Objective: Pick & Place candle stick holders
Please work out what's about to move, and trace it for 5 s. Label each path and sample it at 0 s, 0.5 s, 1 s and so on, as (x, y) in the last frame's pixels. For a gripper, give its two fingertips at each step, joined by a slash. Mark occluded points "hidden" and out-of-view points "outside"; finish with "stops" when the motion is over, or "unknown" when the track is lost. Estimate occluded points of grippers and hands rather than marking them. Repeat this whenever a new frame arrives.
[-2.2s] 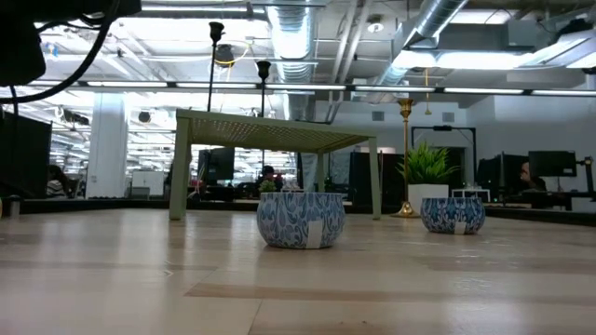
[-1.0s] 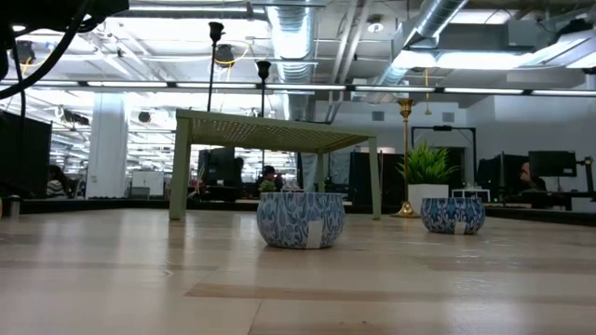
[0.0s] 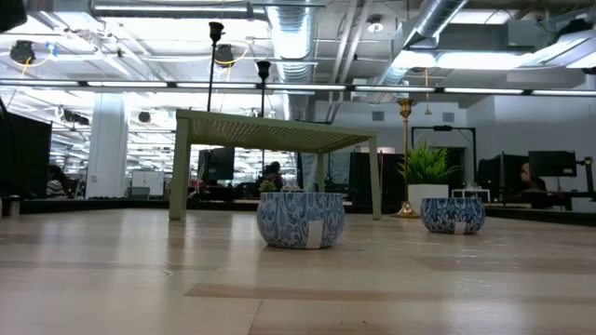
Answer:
black candlestick holder: (6, 11) (45, 37) (139, 28) (232, 19) (272, 16) (275, 17) (279, 18) (280, 20) (290, 21) (305, 18) (309, 16)

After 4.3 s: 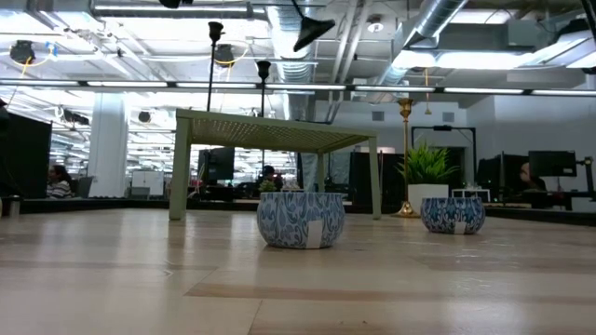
black candlestick holder: (304, 19) (307, 17) (311, 14) (310, 41) (307, 75) (300, 86) (302, 90) (304, 89) (305, 81) (306, 80) (308, 86)
robot's right gripper: outside outside outside (306, 43)/(306, 43) (301, 78)/(301, 78) (295, 91)/(295, 91) (297, 96)/(297, 96) (298, 97)/(298, 97) (303, 84)/(303, 84) (299, 85)/(299, 85) (303, 95)/(303, 95)

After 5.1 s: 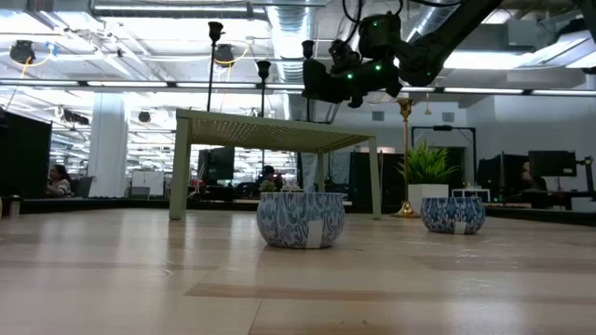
robot's right gripper: (304, 94)/(304, 94) (303, 96)/(303, 96) (303, 100)/(303, 100) (301, 100)/(302, 100) (303, 101)/(303, 101) (302, 102)/(302, 102) (302, 99)/(302, 99) (302, 95)/(302, 95) (302, 90)/(302, 90) (295, 100)/(295, 100) (296, 107)/(296, 107)

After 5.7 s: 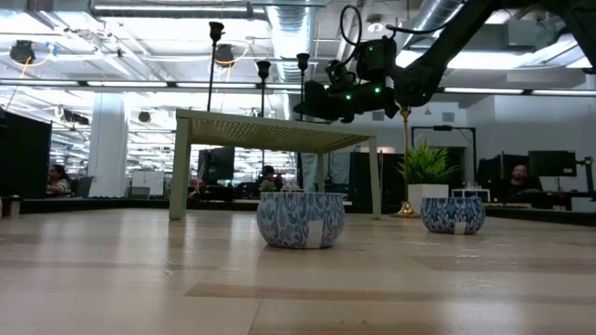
tall gold candlestick holder: (406, 159) (406, 159) (406, 159) (406, 159) (406, 159) (406, 159) (401, 134) (373, 106) (339, 79) (320, 65) (322, 73)
robot's right gripper: (293, 109)/(300, 111) (300, 98)/(312, 101) (365, 53)/(376, 59) (431, 116)/(447, 117) (403, 129)/(422, 130) (392, 141)/(405, 142) (398, 129)/(398, 129) (378, 24)/(378, 24) (315, 41)/(315, 41) (315, 51)/(315, 51) (319, 59)/(319, 59)

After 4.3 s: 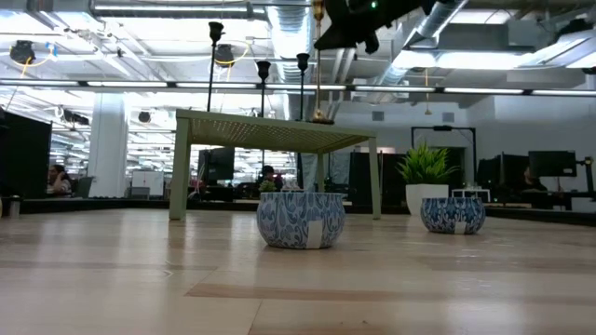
tall gold candlestick holder: (319, 62) (321, 70) (323, 77) stops
robot's right gripper: (315, 46)/(315, 46) (316, 57)/(316, 57) (319, 65)/(319, 65) (320, 68)/(322, 69) (320, 67)/(327, 72) (398, 24)/(406, 42) (546, 14)/(552, 46) outside outside outside outside

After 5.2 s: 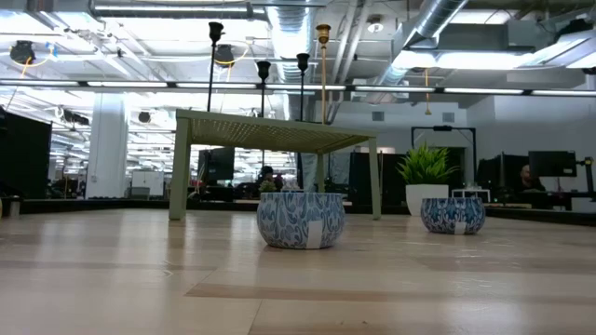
short gold candlestick holder: hidden hidden hidden hidden hidden hidden (559, 84) (454, 88) (363, 62) (319, 42) (303, 61)
robot's right gripper: outside outside outside outside outside outside (573, 20)/(565, 35) (443, 55)/(443, 64) (365, 30)/(368, 40) (326, 15)/(331, 23) (294, 40)/(300, 44)

